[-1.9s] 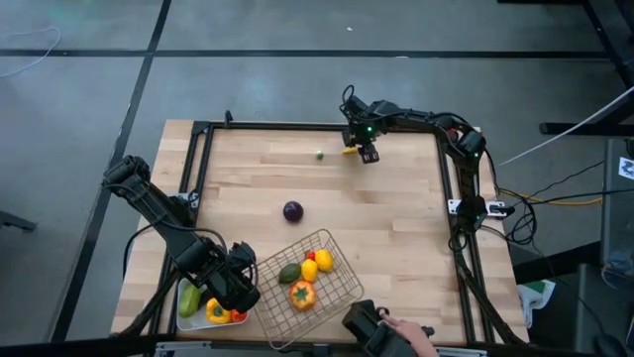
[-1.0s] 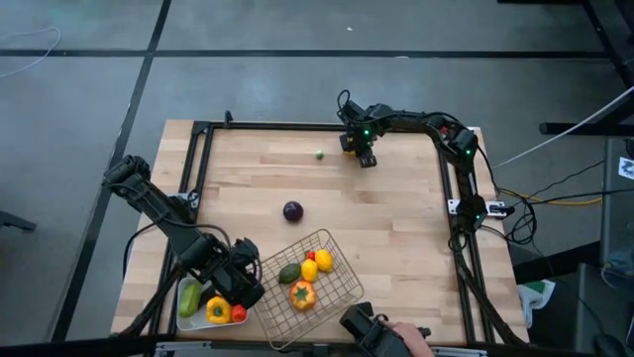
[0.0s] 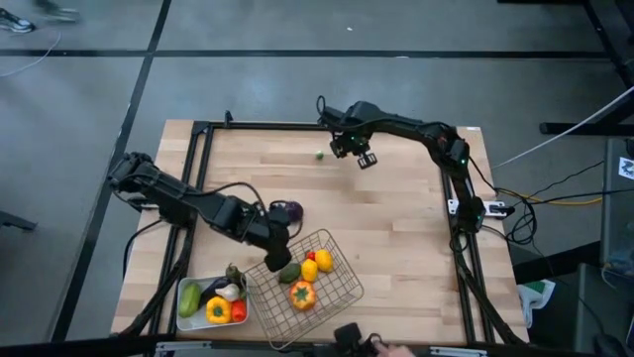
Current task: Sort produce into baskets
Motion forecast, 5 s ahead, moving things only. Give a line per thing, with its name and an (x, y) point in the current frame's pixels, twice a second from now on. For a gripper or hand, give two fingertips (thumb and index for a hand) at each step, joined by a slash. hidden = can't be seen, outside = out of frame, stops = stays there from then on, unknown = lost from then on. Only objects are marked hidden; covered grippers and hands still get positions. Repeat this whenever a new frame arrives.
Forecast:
robot's left gripper: (281, 234)/(286, 243) (296, 213)/(301, 223) (297, 208)/(301, 218) (290, 210)/(294, 219) (285, 214)/(289, 223) (284, 214)/(288, 224) (280, 218)/(284, 227) (268, 226)/(273, 235) (271, 215)/(276, 225) (276, 215)/(279, 220) (277, 216)/(278, 219)
robot's right gripper: (358, 149)/(358, 147) (338, 178)/(337, 176) (317, 201)/(315, 199) (301, 213)/(299, 210) (297, 216)/(296, 214) (295, 215)/(294, 213) (295, 212)/(293, 210) (290, 210)/(288, 208) (286, 213)/(284, 211) stops

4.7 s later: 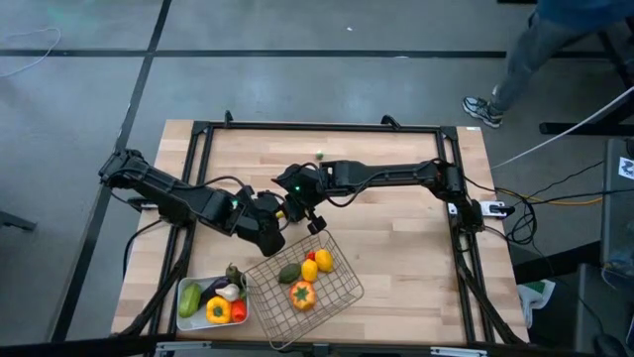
human hand: outside outside outside outside outside (345, 353)/(341, 338) (345, 351)/(341, 335) (344, 347)/(342, 332) (343, 341)/(344, 328) (339, 338)/(339, 324) (336, 335)/(331, 322)
robot's left gripper: (277, 217)/(278, 218) (277, 216)/(278, 219) (253, 251)/(254, 253) (225, 288)/(226, 289) (200, 302)/(204, 305) (198, 292)/(205, 300) (203, 289)/(210, 297) (208, 286)/(216, 293) (208, 285)/(216, 293) stops
robot's right gripper: (285, 213)/(284, 211) (285, 215)/(282, 209) (293, 202)/(288, 189) (300, 189)/(296, 177) (311, 177)/(308, 165) (321, 156)/(320, 145) (319, 157)/(319, 146) (319, 155)/(319, 145) (324, 155)/(323, 144) stops

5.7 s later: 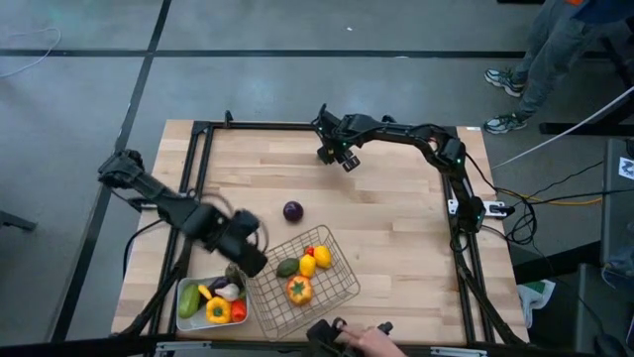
human hand: (338, 339)/(340, 325) (363, 351)/(359, 338) (375, 355)/(375, 346) outside outside outside outside outside outside outside outside
robot's left gripper: (245, 248)/(253, 255) (283, 189)/(289, 197) (301, 143)/(307, 149) (313, 140)/(320, 144) (312, 142)/(318, 145) (308, 132)/(315, 136) (310, 132)/(317, 135) (313, 147)/(320, 151) (316, 153)/(323, 156) stops
robot's right gripper: (334, 156)/(329, 147) (346, 157)/(341, 147) (360, 148)/(356, 137) (356, 156)/(353, 145) (350, 180)/(346, 168) (349, 187)/(345, 174) (349, 187)/(345, 174) (349, 187)/(345, 174) (352, 183)/(348, 170) stops

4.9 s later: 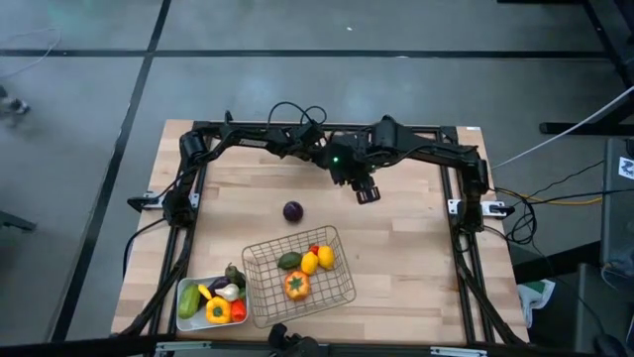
robot's left gripper: (318, 154)/(322, 155) (313, 153)/(316, 156) (254, 194)/(258, 198) (206, 246)/(210, 250) (202, 288)/(206, 293) (205, 293)/(209, 299) (201, 293)/(209, 305) (224, 275)/(231, 286) (256, 220)/(264, 230) (285, 194)/(294, 202) (286, 196)/(294, 204)
robot's right gripper: (353, 181)/(349, 168) (370, 178)/(368, 165) (370, 184)/(367, 172) (369, 185)/(366, 173) (369, 185)/(366, 173) (369, 185)/(367, 173) (369, 185)/(367, 173) (369, 185)/(366, 173) (361, 183)/(358, 171) (349, 185)/(347, 174) (346, 184)/(345, 172)

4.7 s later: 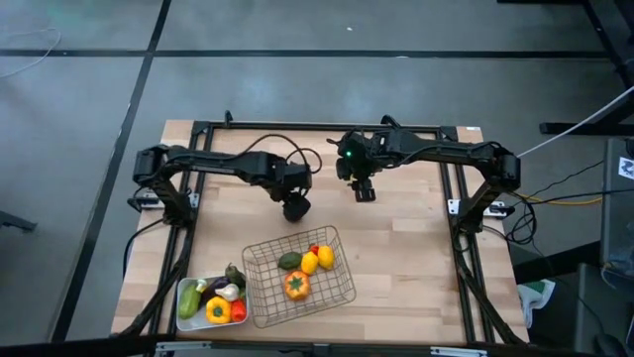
robot's left gripper: (286, 195)/(294, 203) (286, 196)/(295, 204) (288, 199)/(296, 206) (284, 201)/(299, 216) (288, 202)/(301, 218) (286, 199)/(300, 216) (286, 200)/(300, 217) (288, 204)/(299, 216) (284, 198)/(295, 211) (254, 202)/(265, 214) (221, 249)/(235, 260)
robot's right gripper: (348, 185)/(346, 173) (344, 183)/(342, 171) (339, 181)/(337, 168) (339, 181)/(337, 168) (339, 181)/(338, 168) (339, 181)/(338, 168) (339, 181)/(337, 168) (339, 181)/(338, 168) (339, 181)/(337, 168) (356, 178)/(354, 164) (387, 183)/(388, 170)

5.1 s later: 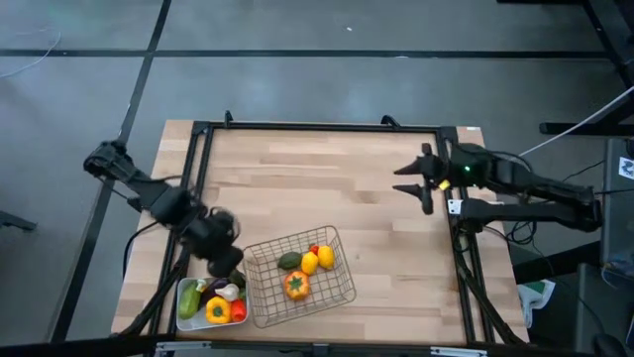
robot's left gripper: (213, 260)/(229, 270) (185, 288)/(204, 296) (191, 290)/(210, 298) (198, 287)/(218, 294) (199, 285)/(219, 292) (200, 285)/(219, 294) (201, 288)/(220, 297) (196, 293)/(219, 304) (200, 288)/(224, 302) (216, 272)/(237, 285) (253, 214)/(271, 231)
robot's right gripper: (392, 186)/(393, 173) (412, 192)/(413, 180) (402, 198)/(403, 187) (398, 198)/(399, 186) stops

